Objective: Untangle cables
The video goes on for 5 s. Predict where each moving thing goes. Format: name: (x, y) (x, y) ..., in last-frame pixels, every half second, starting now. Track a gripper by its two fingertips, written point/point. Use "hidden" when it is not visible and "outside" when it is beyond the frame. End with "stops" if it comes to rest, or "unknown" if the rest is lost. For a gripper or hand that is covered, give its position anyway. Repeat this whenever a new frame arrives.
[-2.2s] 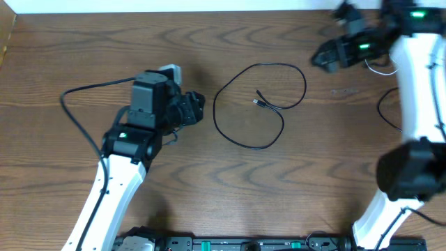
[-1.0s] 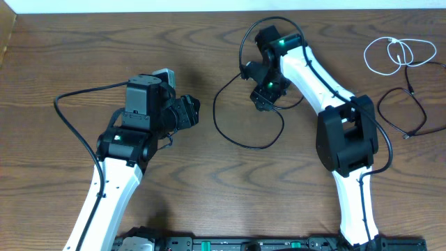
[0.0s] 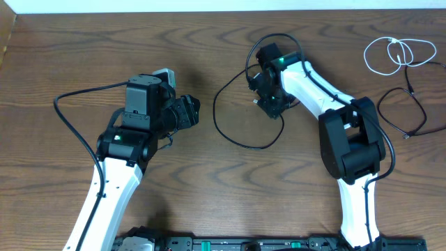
black USB cable: (259, 105) (259, 106) (272, 92) (293, 68) (339, 72) (387, 100) (401, 133) (401, 136) (401, 137) stops
robot's right gripper: (270, 116)/(279, 107) (273, 109)/(273, 109) (279, 83)/(279, 83) (359, 14)/(359, 14) outside outside outside outside (394, 71)/(411, 81) (412, 79)/(434, 89) (399, 104)/(418, 112)

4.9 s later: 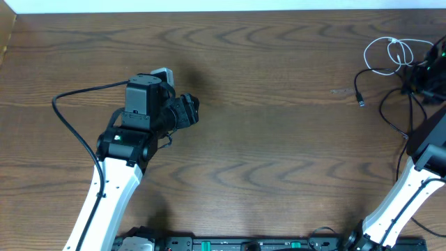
black USB cable: (401, 140) (401, 140) (398, 139) (398, 135) (403, 124) (405, 120) stops
robot's right gripper: (402, 97)/(422, 105) (399, 122)/(417, 132) (403, 122)/(410, 125) (408, 114)/(408, 114) outside outside (439, 24)/outside (418, 80)/outside (423, 55)/outside (403, 60)/outside (378, 96)/(438, 91)

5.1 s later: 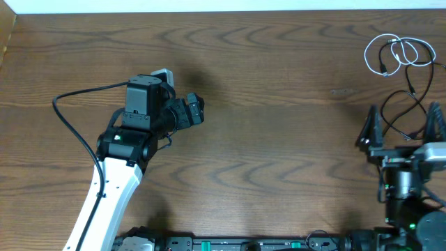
robot's left gripper: (171, 108)/(202, 101) (171, 108)/(202, 101) (171, 108)/(202, 101) (171, 108)/(202, 101) (169, 114)/(201, 108) (157, 107)/(193, 108) (132, 110)/(173, 120) (132, 130)/(170, 136) (131, 141)/(167, 142) stops
robot's right gripper: (372, 106)/(428, 103) (362, 128)/(410, 130) (339, 137)/(378, 138) (336, 139)/(375, 140) stops

